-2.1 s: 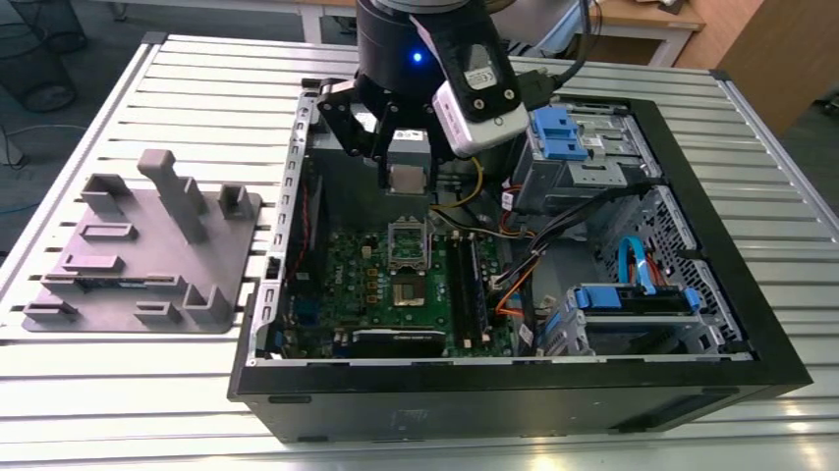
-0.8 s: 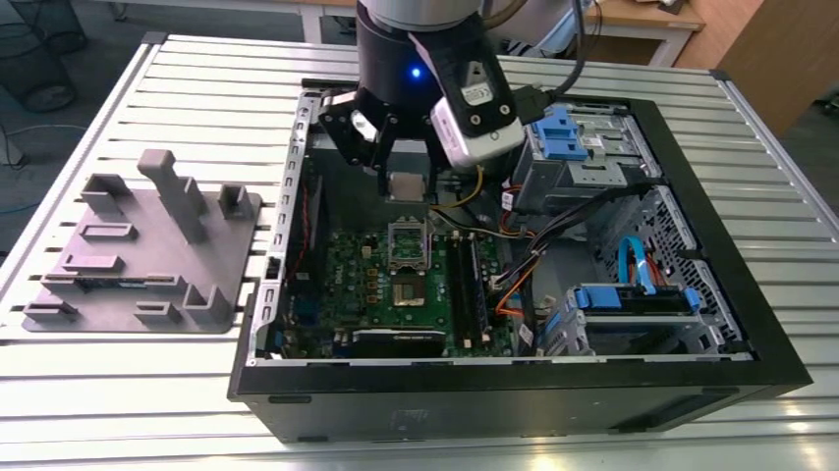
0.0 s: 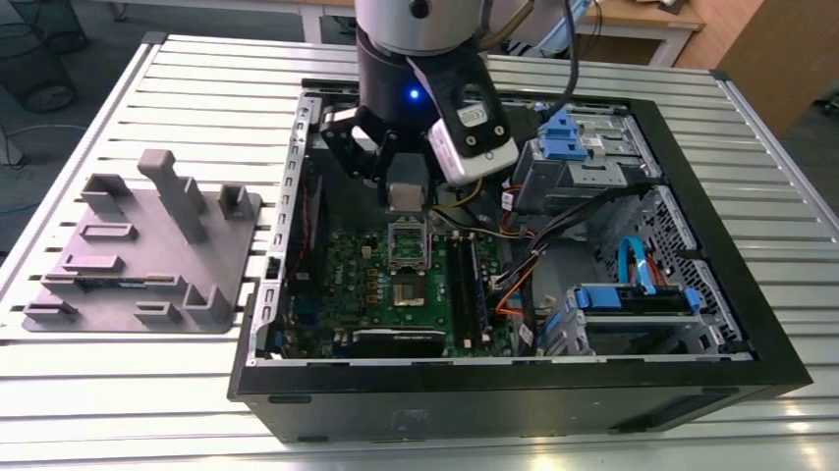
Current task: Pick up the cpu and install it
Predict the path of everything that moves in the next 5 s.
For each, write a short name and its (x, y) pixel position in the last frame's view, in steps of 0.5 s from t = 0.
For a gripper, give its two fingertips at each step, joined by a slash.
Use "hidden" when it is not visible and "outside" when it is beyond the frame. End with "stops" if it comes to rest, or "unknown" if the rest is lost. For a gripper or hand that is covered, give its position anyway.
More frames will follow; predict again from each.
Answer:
silver square CPU: (405, 198) (405, 200) (405, 203) (405, 205) (405, 208) (405, 210) (405, 212) stops
gripper: (430, 208)/(390, 207) (429, 213)/(390, 213) (429, 214)/(390, 214) (429, 215)/(390, 215) (428, 217)/(390, 217) (428, 220)/(390, 220) (428, 222)/(390, 222) stops

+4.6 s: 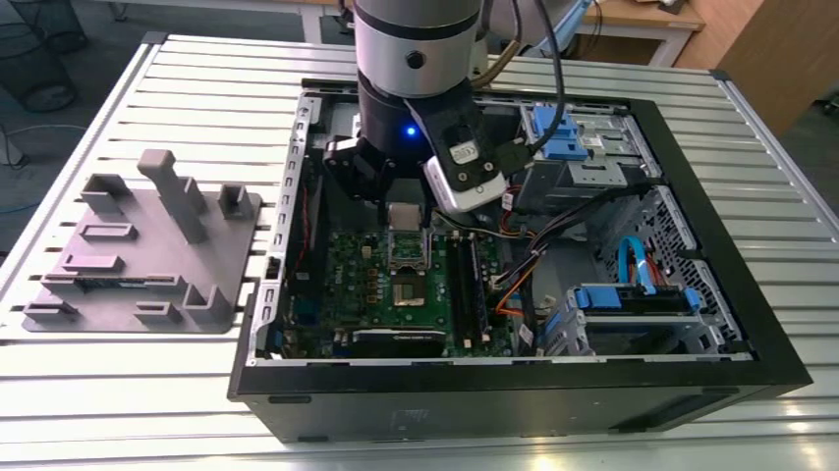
silver square CPU: (405, 217) (404, 218) (404, 219) (404, 221) (404, 223) (404, 226) (404, 230) (404, 235) (404, 239) (405, 244) (405, 249)
gripper: (427, 226)/(390, 226) (427, 227)/(390, 227) (427, 228)/(390, 227) (427, 230)/(390, 229) (427, 231)/(390, 231) (427, 234)/(390, 234) (426, 239)/(390, 238) (426, 244)/(390, 244) (426, 250)/(391, 250) (427, 255)/(392, 255) (427, 260)/(393, 260)

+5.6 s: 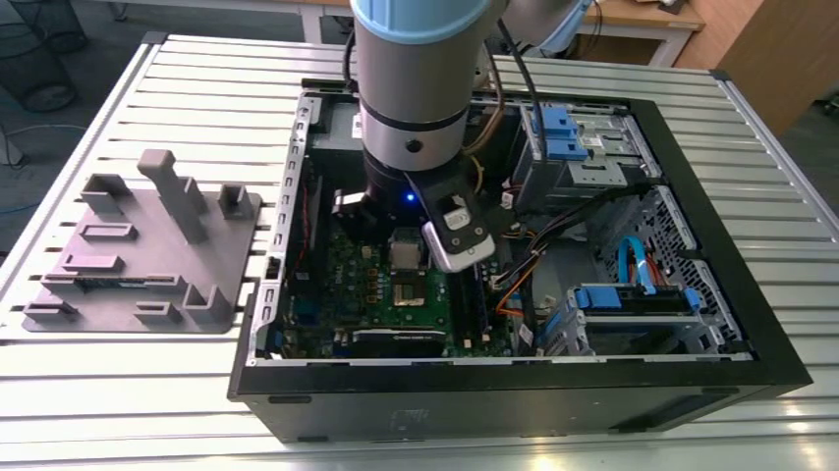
silver square CPU: (405, 255) (406, 258) (407, 260) (411, 263) (412, 265) (412, 267) (412, 269) stops
gripper: (427, 265)/(393, 265) (427, 268)/(393, 267) (430, 269)/(397, 269) (435, 273)/(402, 273) (435, 275)/(402, 274) (434, 276)/(402, 276) stops

